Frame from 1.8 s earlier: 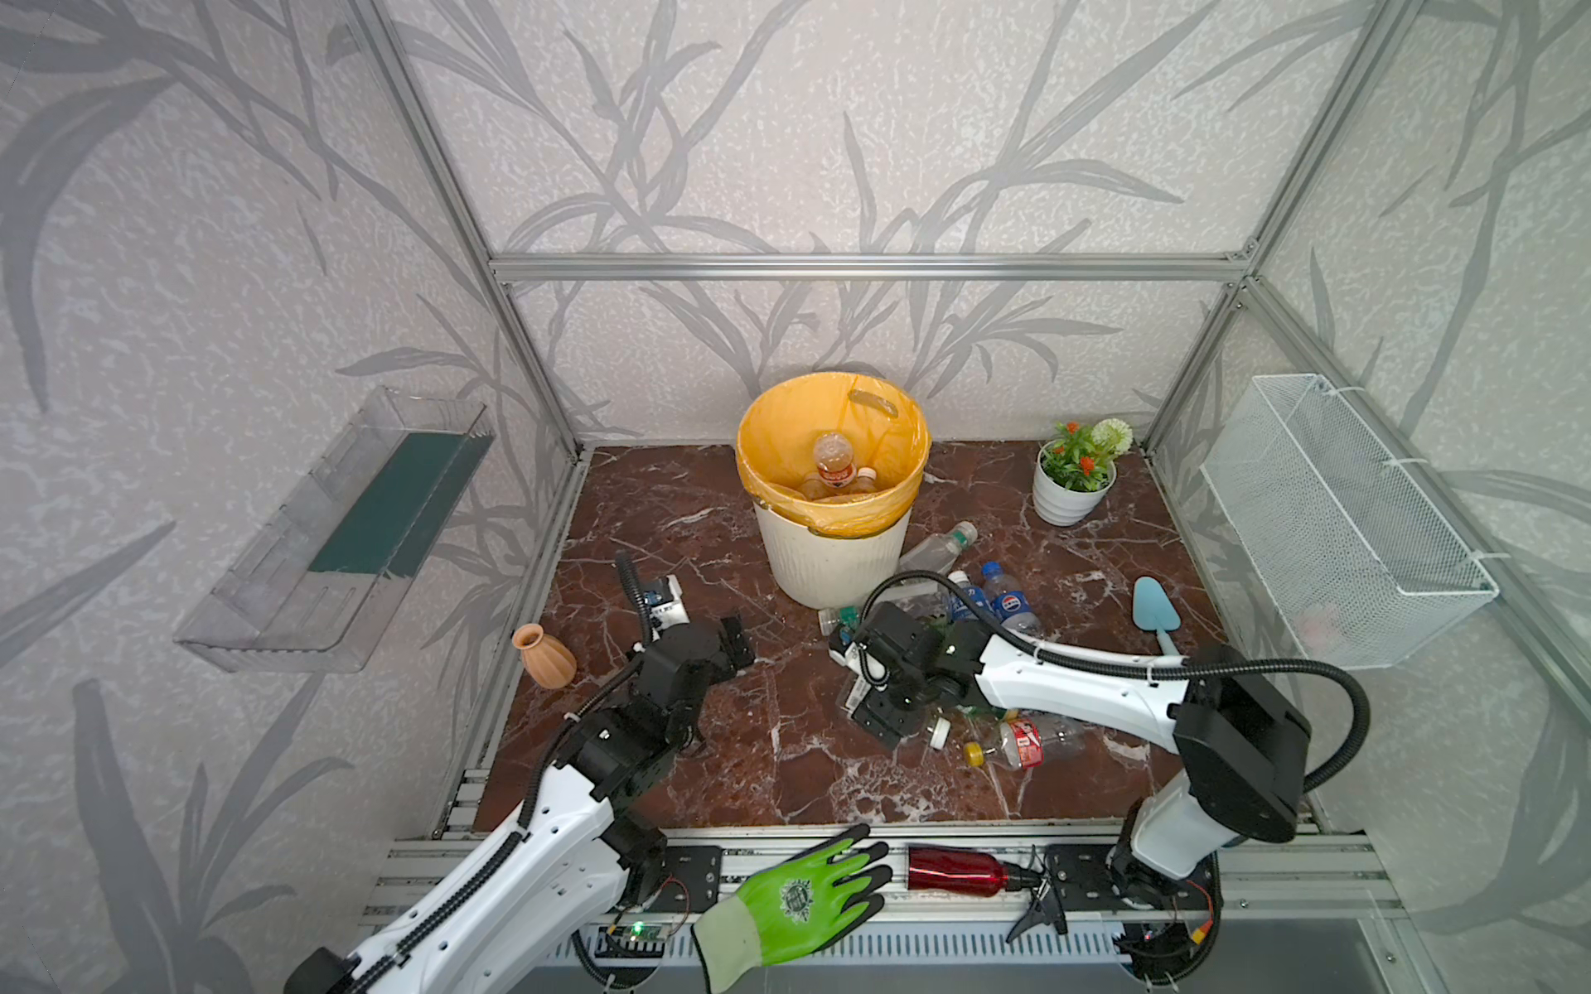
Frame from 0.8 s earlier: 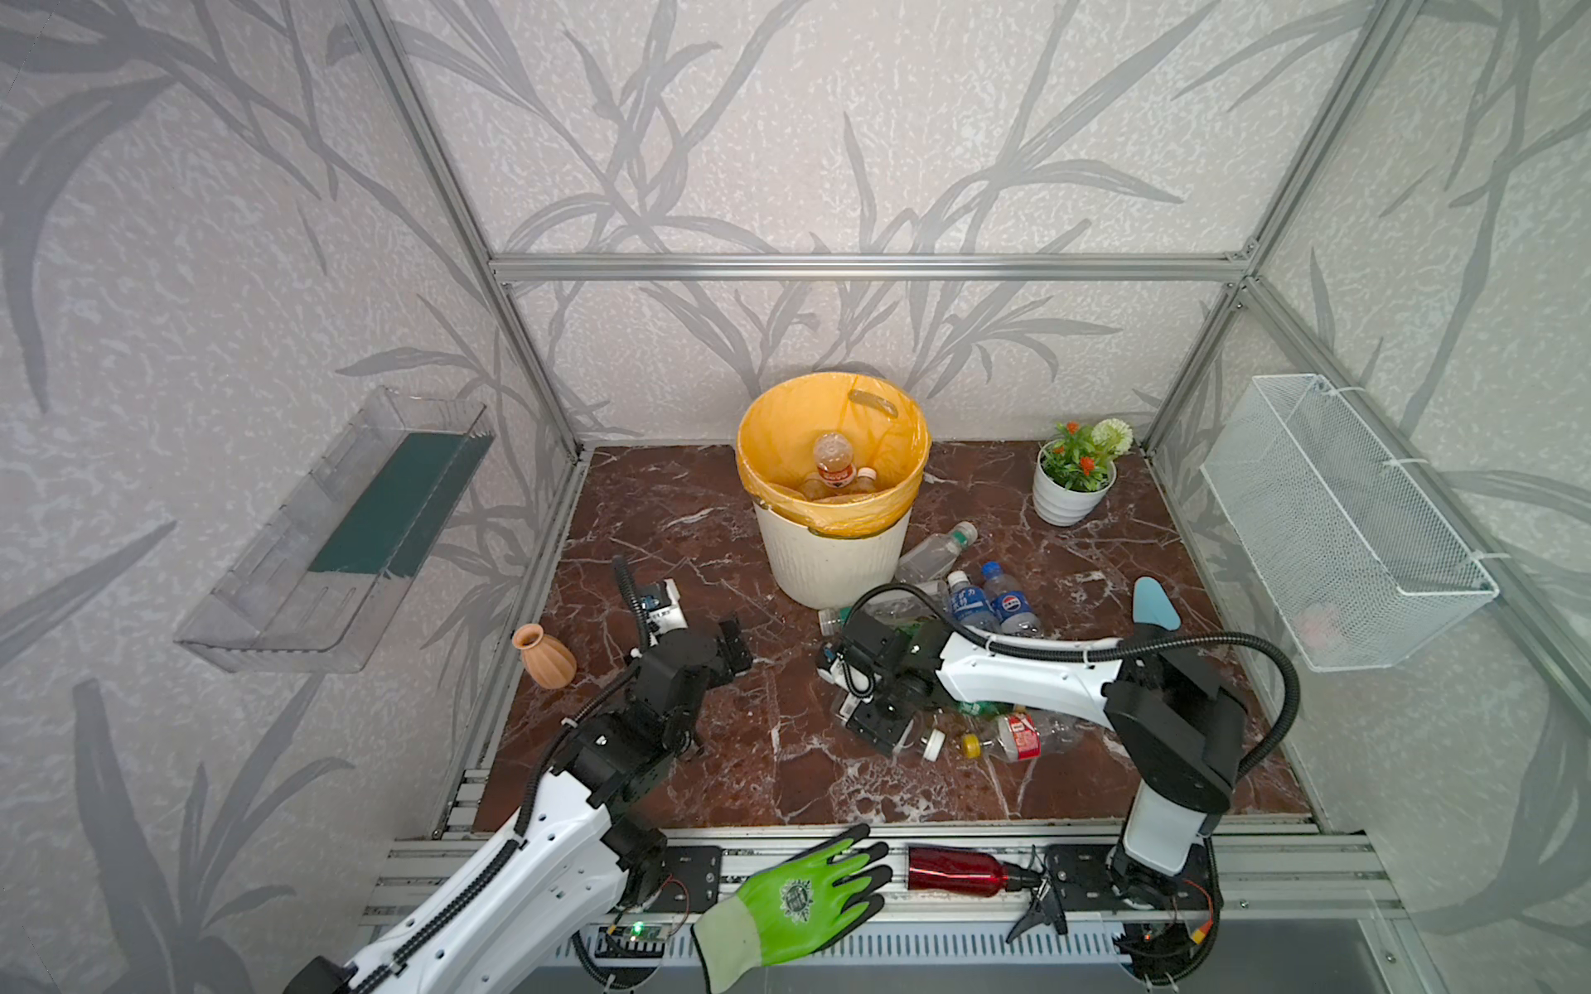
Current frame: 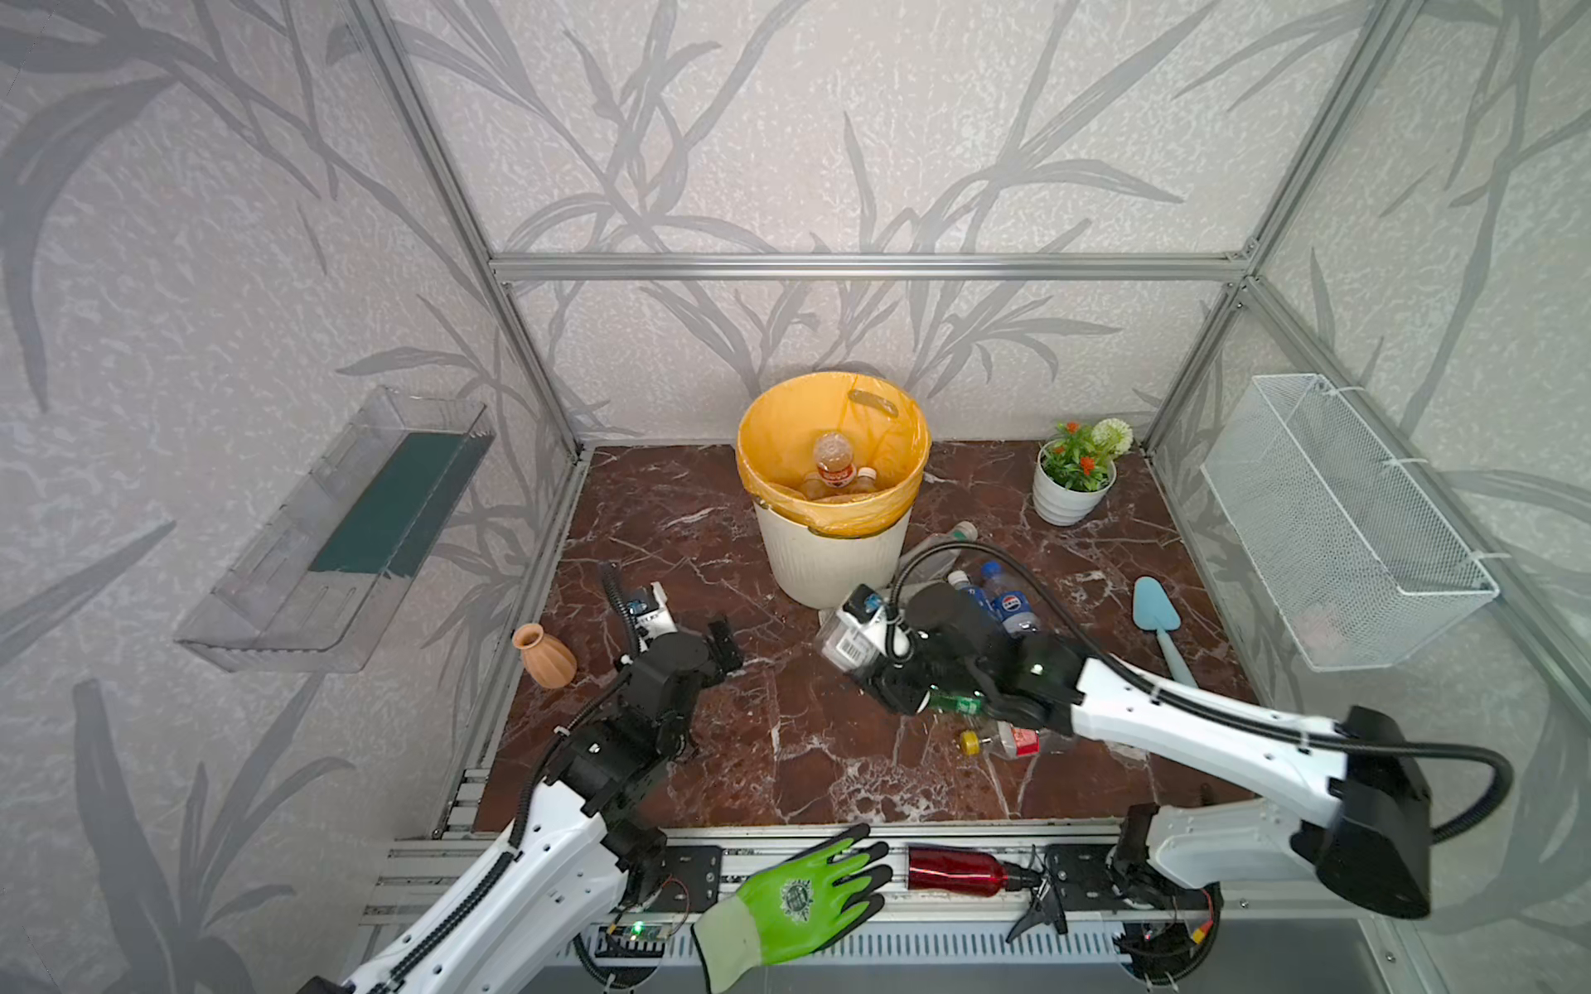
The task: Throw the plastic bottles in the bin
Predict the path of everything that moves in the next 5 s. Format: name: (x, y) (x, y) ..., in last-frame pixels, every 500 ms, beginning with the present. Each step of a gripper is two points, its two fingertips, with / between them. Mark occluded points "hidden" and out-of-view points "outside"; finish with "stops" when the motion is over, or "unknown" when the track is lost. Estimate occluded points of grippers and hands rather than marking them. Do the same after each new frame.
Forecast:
clear square plastic bottle: (870, 661) (970, 507) (873, 491) (815, 482) stops
red-label bottle with yellow cap: (1027, 733) (1027, 733) (1027, 733) (1027, 733) (1027, 733) (1027, 733) (1027, 733) hidden hidden hidden (944, 595)
robot's left gripper: (659, 636)/(722, 614) (664, 637)/(726, 616) (682, 626)/(744, 609) (692, 624)/(755, 614) (769, 629)/(831, 653) (936, 660)/(981, 721) (1012, 704)/(1041, 764) (1016, 710)/(1041, 765) (1015, 724)/(1035, 772) (1006, 725)/(1025, 765) (937, 578)/(973, 614)
robot's right gripper: (847, 676)/(870, 639) (941, 516)/(985, 481) (812, 429)/(863, 393) (903, 444)/(970, 408) (1035, 600)/(1099, 608) (1101, 635)/(1159, 668) (1102, 640)/(1157, 674) (1110, 637)/(1163, 672) (1107, 633)/(1159, 668) (1104, 629)/(1155, 663) (1084, 616)/(1127, 644)

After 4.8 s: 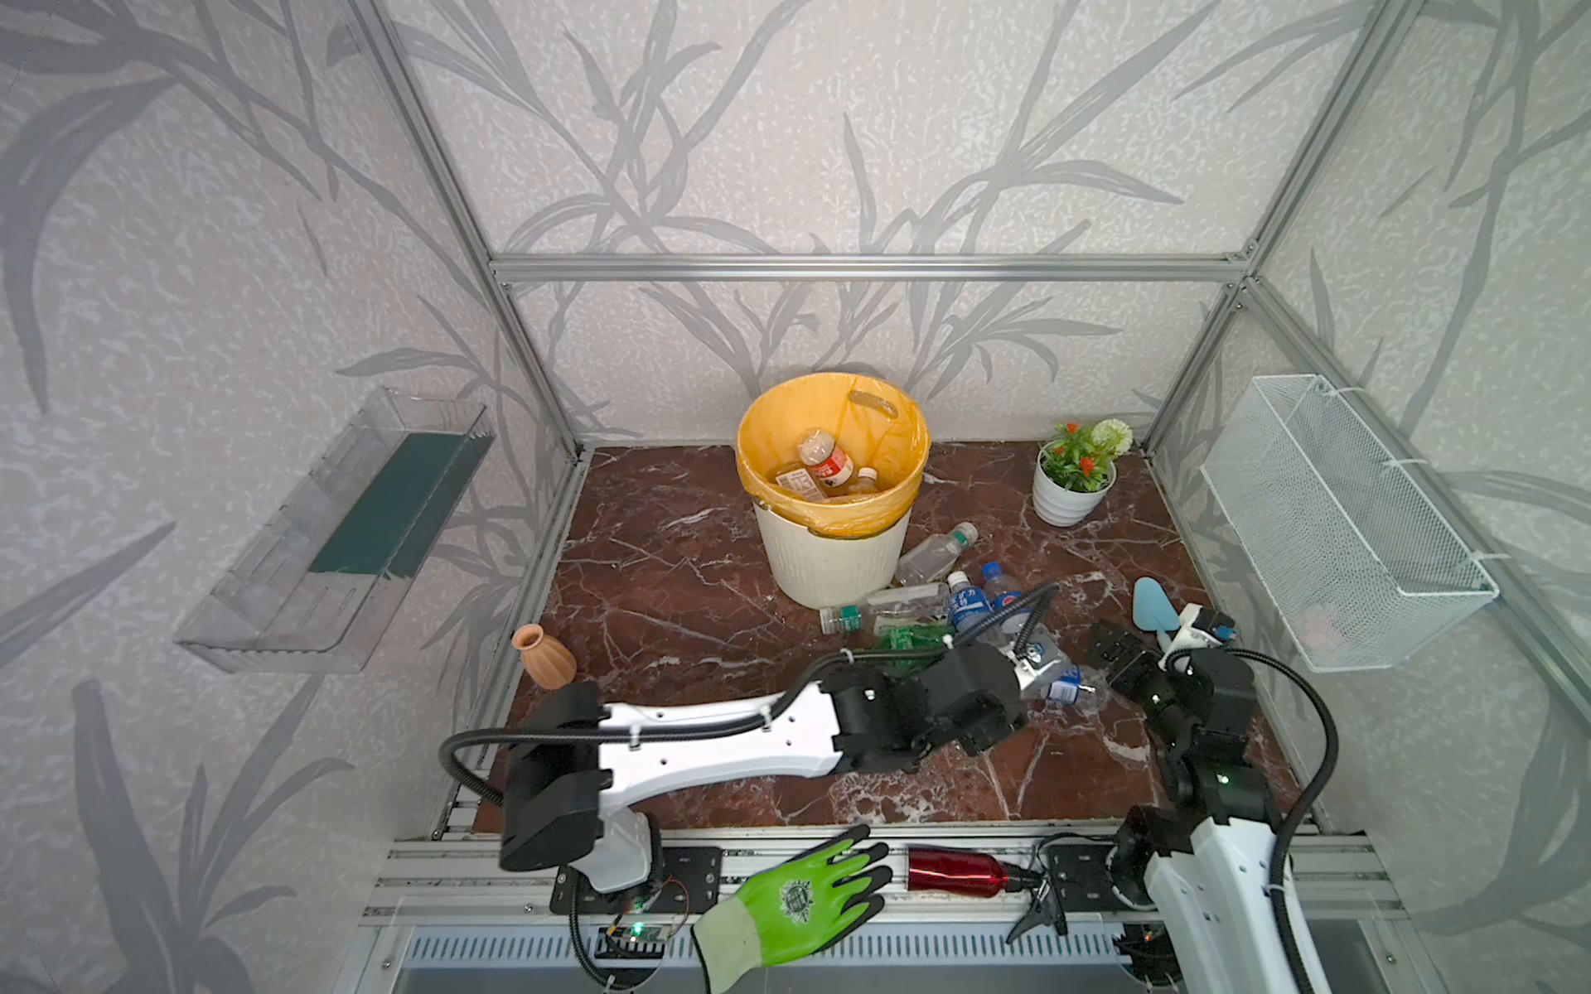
red-label bottle with yellow cap: (1014, 681) (838, 467) (841, 428) (865, 472) stops
blue-label bottle with blue cap: (1057, 681) (1057, 681) (1057, 681) (1057, 681) (1057, 681) (1057, 681) (1057, 681) (1058, 681) (1065, 684) (1084, 677) (1099, 609)
robot's left gripper: (993, 657)/(1020, 698) (823, 456)/(872, 482) (813, 396)/(873, 415) (799, 427)/(867, 455) (843, 526)/(905, 571) (860, 575)/(915, 621) (875, 595)/(925, 643) (874, 594)/(924, 642) (870, 592)/(920, 640) (873, 600)/(921, 647) (850, 620)/(900, 663)
robot's right gripper: (1096, 621)/(1144, 653) (1076, 607)/(1114, 630) (1075, 607)/(1113, 630) (1080, 618)/(1116, 647) (1059, 643)/(1093, 680) (1047, 652)/(1082, 696) (1048, 654)/(1085, 703) (1058, 653)/(1091, 697) (1060, 655)/(1087, 697) (1072, 650)/(1091, 679) (1097, 590)/(1115, 612)

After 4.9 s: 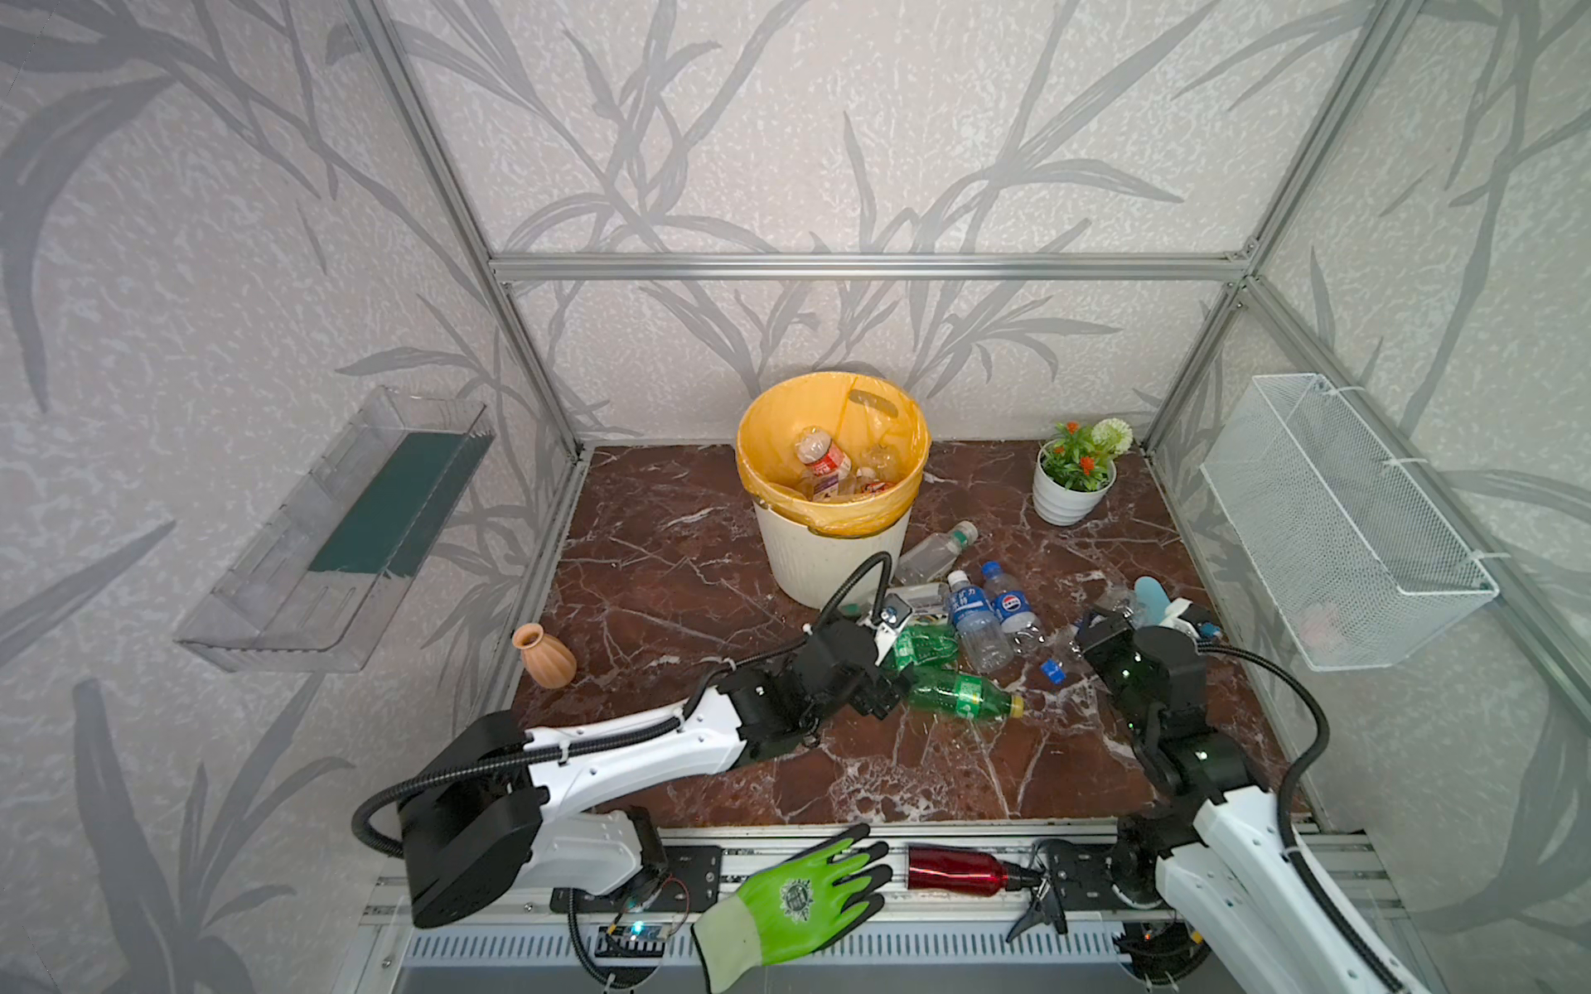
blue-label bottle with blue cap: (1094, 641) (1119, 480) (825, 437) (800, 466) stops
blue-label bottle with blue cap: (1012, 609) (1012, 609) (1012, 609) (1012, 609) (1012, 609) (1012, 609) (1012, 609) (1022, 609) (1027, 607) (1047, 567) (1018, 467)
blue-label bottle with white cap: (977, 624) (977, 624) (977, 624) (977, 624) (977, 624) (977, 624) (977, 624) (977, 624) (980, 624) (1001, 626) (1025, 624)
robot's left gripper: (863, 620)/(910, 665) (776, 613)/(840, 635) (737, 622)/(803, 631) (739, 622)/(804, 634) (759, 633)/(820, 652) (779, 634)/(838, 656) (784, 631)/(842, 653) (784, 631)/(843, 653) (781, 630)/(840, 651) (776, 625)/(836, 645) (729, 626)/(795, 634)
robot's right gripper: (1090, 609)/(1108, 632) (1113, 452)/(1125, 467) (856, 359)/(892, 372) (974, 415)/(1025, 424) (1009, 586)/(1061, 600) (1005, 607)/(1048, 614) (999, 593)/(1036, 597) (1007, 604)/(1041, 604) (1000, 610)/(1039, 609) (1025, 572)/(1056, 573) (1033, 468)/(1057, 471)

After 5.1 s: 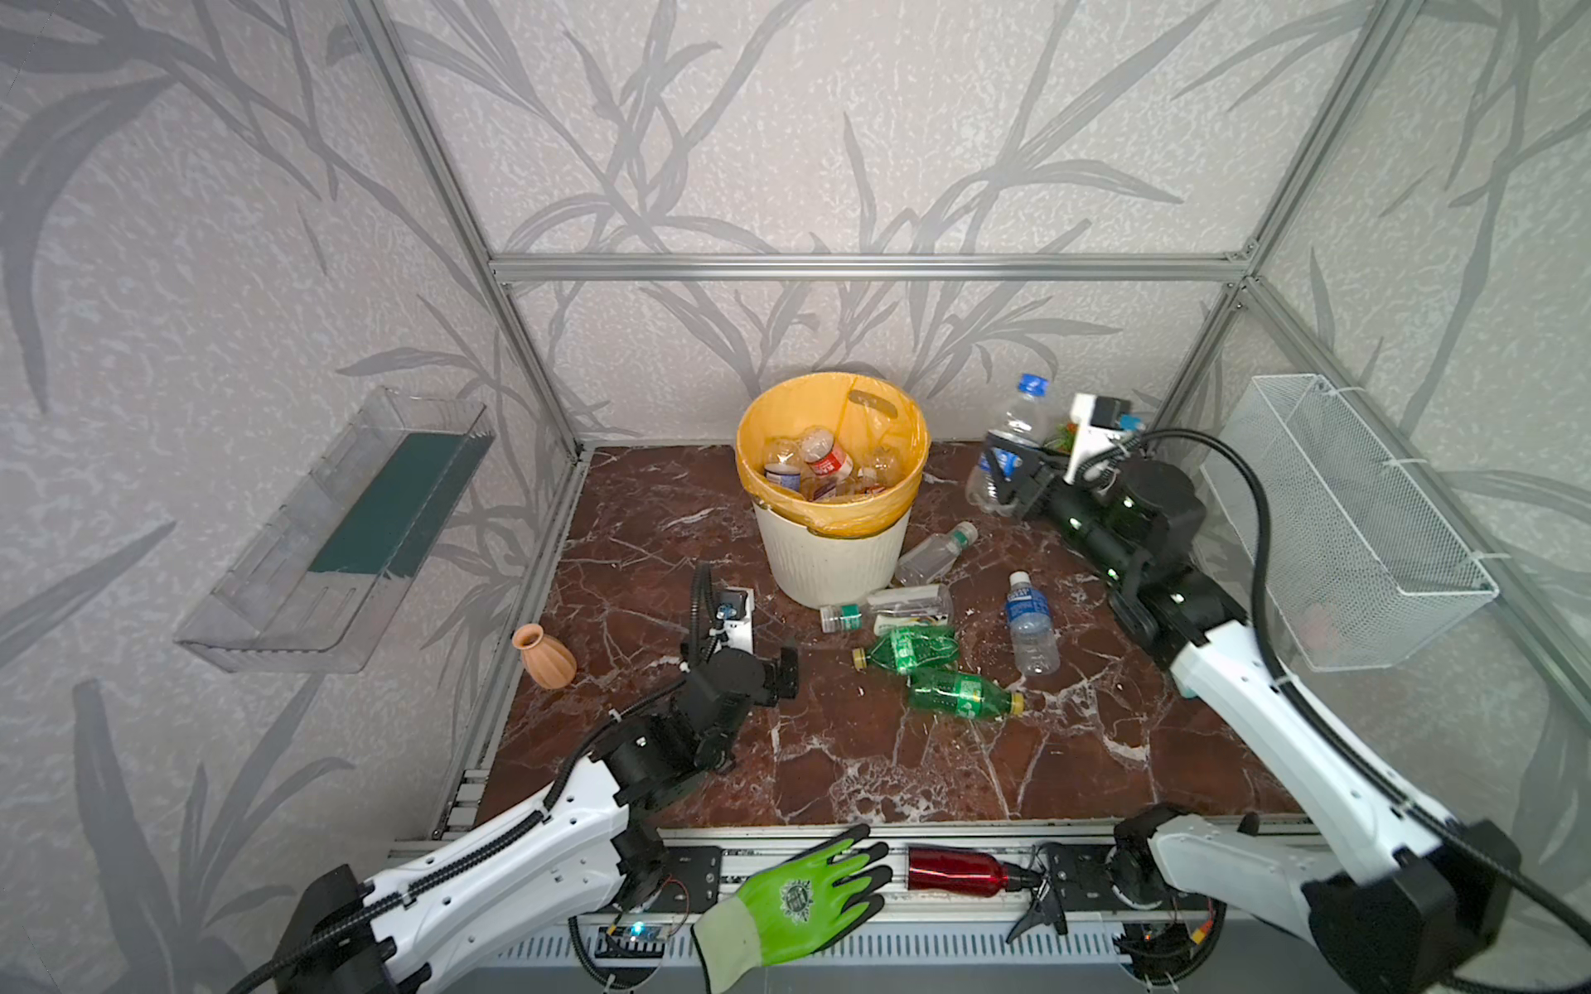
blue-label bottle with blue cap: (1009, 445) (795, 465) (815, 485) stops
blue-label bottle with white cap: (1029, 624) (1007, 624) (990, 624) (1004, 626) (1009, 626) (1012, 623) (1034, 589) (1039, 450) (853, 442) (834, 451) (830, 452)
robot's left gripper: (728, 627)/(794, 635) (728, 637)/(793, 647) (732, 640)/(797, 651) (754, 640)/(815, 657) (779, 640)/(836, 664) (779, 636)/(837, 661) (762, 628)/(825, 648) (729, 629)/(795, 639) (730, 638)/(796, 649) (752, 641)/(815, 660) (879, 643)/(921, 697)
robot's right gripper: (984, 443)/(1007, 444) (876, 414)/(930, 407) (988, 521)/(1048, 524) (983, 621)/(1037, 625) (981, 627)/(1032, 633) (991, 625)/(1022, 629) (1013, 593)/(1042, 599) (1009, 455)/(1031, 460) (860, 388)/(907, 388) (996, 478)/(1049, 481) (1053, 614)/(1099, 638)

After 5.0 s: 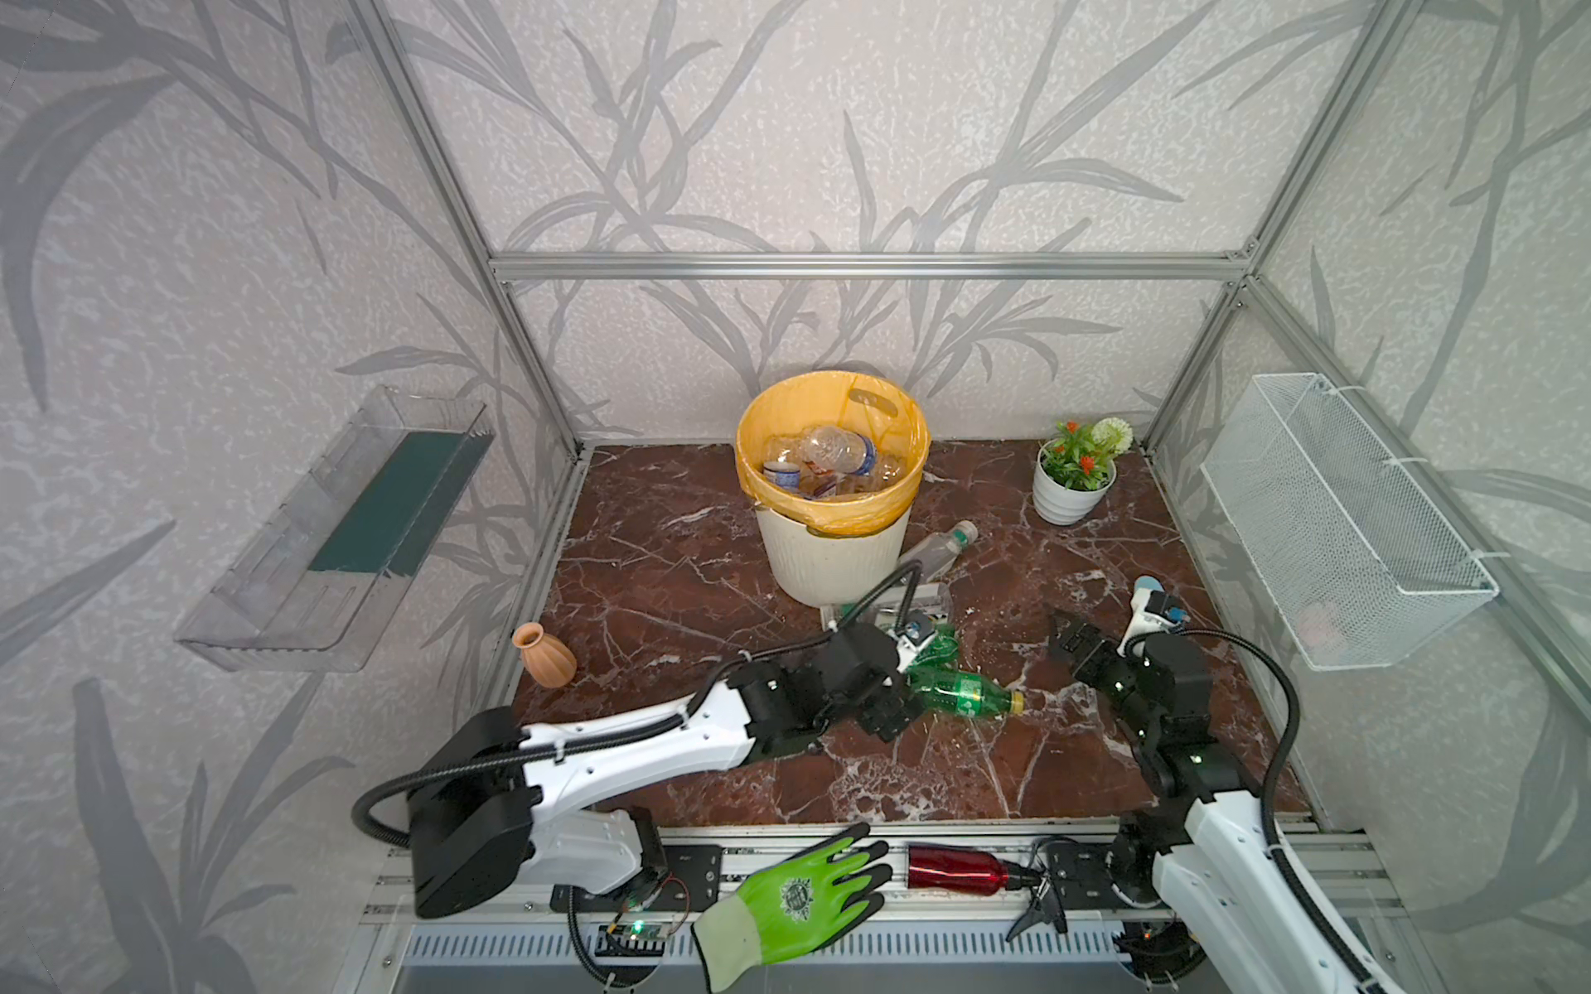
green bottle with yellow cap: (962, 696) (962, 701) (964, 713) (970, 711) (912, 601) (813, 417) hidden (786, 422) stops
robot's left gripper: (879, 643)/(921, 697) (954, 670)/(972, 723) (958, 692)/(971, 743) (960, 704)/(969, 740) (948, 602)/(972, 639) (792, 406)/(838, 422) (768, 424)/(839, 448) (740, 513)/(809, 530) (724, 598)/(788, 606) (715, 609)/(779, 615) (706, 610)/(772, 613)
robot's right gripper: (1053, 614)/(1099, 638) (1064, 616)/(1106, 644) (1074, 613)/(1112, 644) (1076, 612)/(1111, 643) (1079, 609)/(1113, 641) (1078, 604)/(1109, 636) (1081, 594)/(1112, 625) (1070, 589)/(1100, 622) (975, 563)/(1011, 590) (923, 540)/(962, 565) (919, 544)/(961, 559)

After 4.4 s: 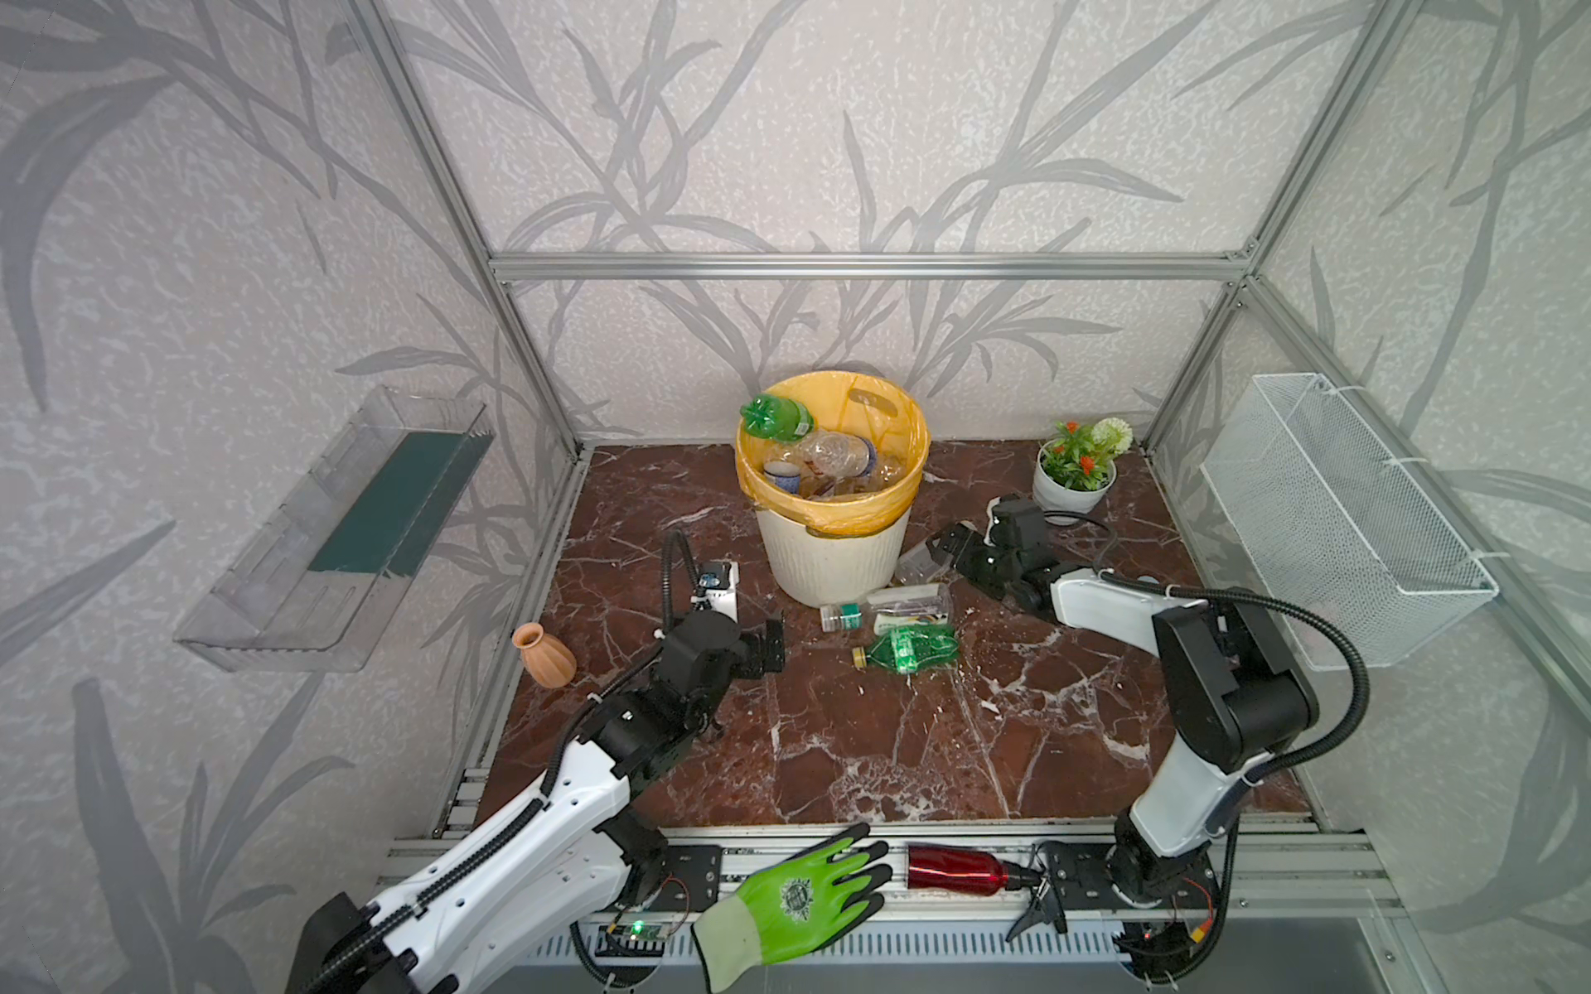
clear bottle with green neck band: (935, 554) (953, 555) (972, 556) (999, 530) (958, 434) (897, 420) (868, 457) stops
crushed green bottle: (910, 649) (910, 651) (910, 653) (910, 654) (910, 654) (910, 654) (910, 654) (910, 654) (896, 657) (878, 660) (867, 661)
robot's left gripper: (716, 608)/(781, 613) (707, 611)/(773, 614) (704, 610)/(770, 613) (697, 613)/(764, 612) (687, 620)/(753, 611) (686, 630)/(752, 622) (699, 633)/(764, 630) (773, 632)/(834, 655) (795, 631)/(854, 657) (786, 634)/(845, 662) (749, 627)/(811, 638)
robot's right gripper: (928, 542)/(966, 567) (916, 540)/(960, 558) (949, 556)/(980, 566) (971, 564)/(998, 570) (978, 433)/(1004, 436) (862, 434)/(911, 434) (960, 439)/(1021, 437) (975, 595)/(1025, 605) (916, 645)/(953, 653) (891, 671)/(925, 672) (884, 661)/(926, 643)

